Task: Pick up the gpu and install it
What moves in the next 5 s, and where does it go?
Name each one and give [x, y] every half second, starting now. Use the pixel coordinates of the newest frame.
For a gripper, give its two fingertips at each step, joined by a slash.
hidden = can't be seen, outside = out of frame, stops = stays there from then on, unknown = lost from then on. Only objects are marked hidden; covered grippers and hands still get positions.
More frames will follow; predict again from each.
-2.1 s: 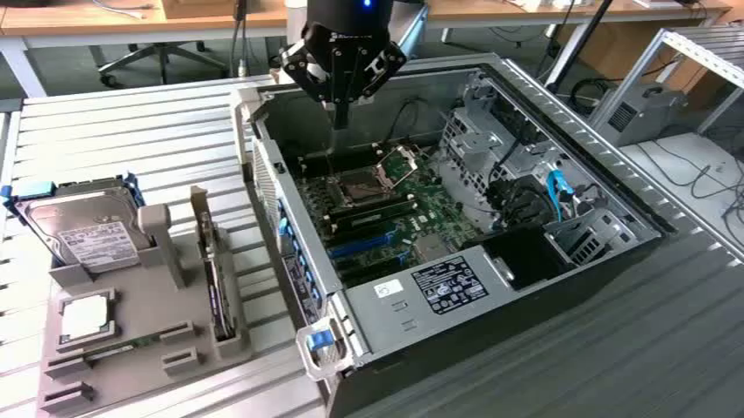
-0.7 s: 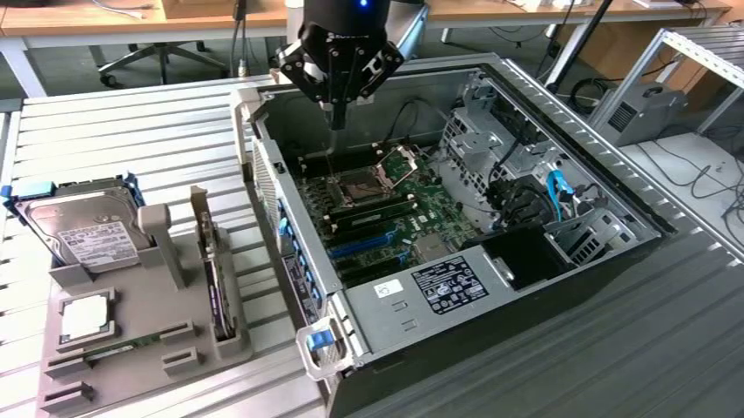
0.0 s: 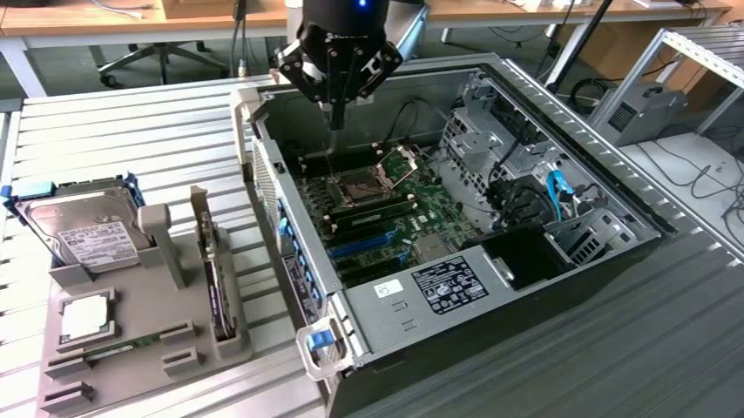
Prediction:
gripper: [336, 124]/[335, 124] [335, 124]/[334, 124] [334, 124]/[333, 124] [333, 124]/[332, 124] [331, 124]/[331, 124] [330, 125]/[330, 125] [328, 125]/[328, 125] [326, 125]/[326, 125] stops

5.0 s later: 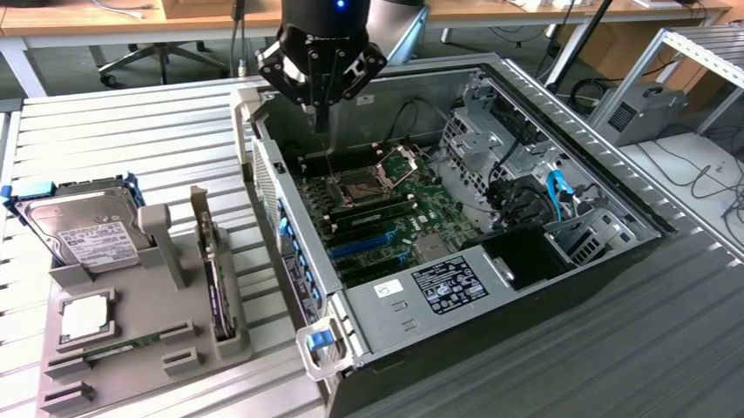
gripper: [321, 126]/[320, 126] [319, 127]/[318, 127] [317, 127]/[317, 127] [316, 127]/[315, 127] [314, 127]/[314, 127] [313, 128]/[312, 128] [311, 128]/[311, 128] [310, 128]/[309, 128] [308, 129]/[307, 129] stops

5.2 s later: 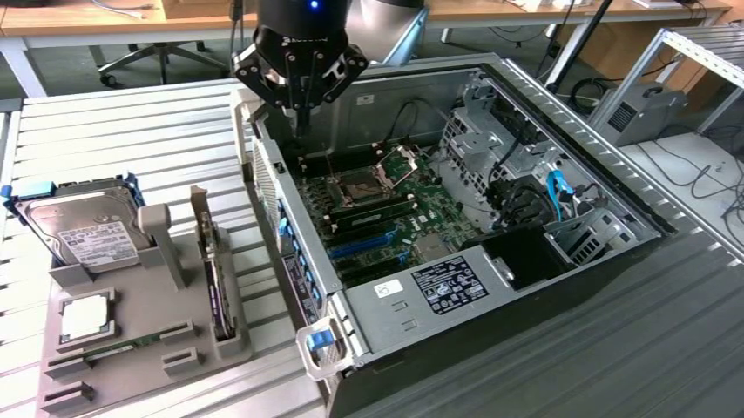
gripper: [303, 130]/[302, 130] [301, 130]/[301, 130] [301, 130]/[300, 130] [299, 131]/[299, 131] [298, 131]/[297, 131] [296, 131]/[296, 131] [295, 131]/[294, 131] [293, 132]/[292, 132] [291, 132]/[290, 132] stops

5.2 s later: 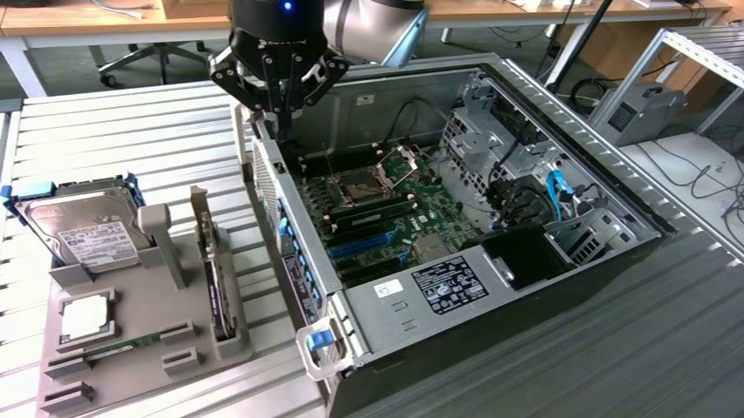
gripper: [285, 133]/[285, 133] [283, 134]/[282, 134] [281, 134]/[280, 134] [278, 135]/[278, 135] [276, 135]/[275, 135] [273, 136]/[273, 136] [271, 137]/[270, 137] [268, 137]/[267, 137] [265, 138]/[264, 138] stops

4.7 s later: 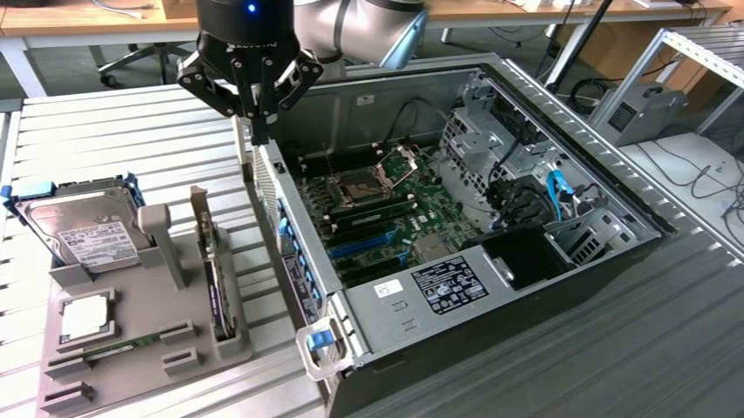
gripper: [261, 139]/[260, 139] [258, 139]/[258, 139] [255, 140]/[255, 140] [252, 141]/[252, 141] [249, 141]/[249, 141] [246, 142]/[245, 142] [241, 143]/[241, 143] [238, 144]/[237, 144] [234, 145]/[233, 145] [230, 145]/[229, 146] [228, 146]/[227, 146]

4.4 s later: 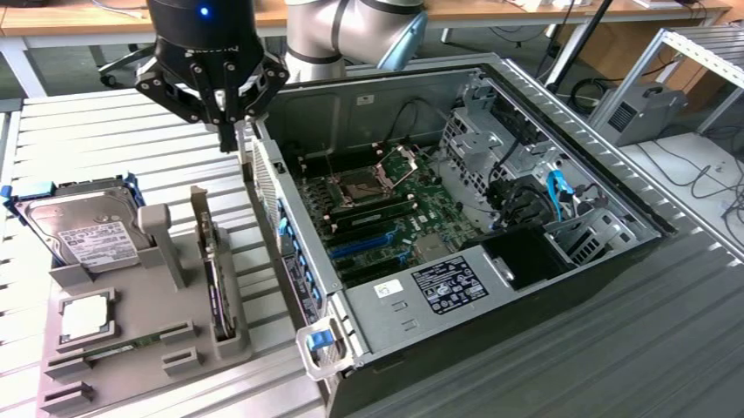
gripper: [231, 145]/[230, 145] [228, 146]/[227, 146] [228, 146]/[227, 146] [228, 147]/[228, 147] [229, 149]/[228, 149] [229, 151]/[229, 151] [230, 153]/[229, 153] [230, 155]/[230, 155] stops

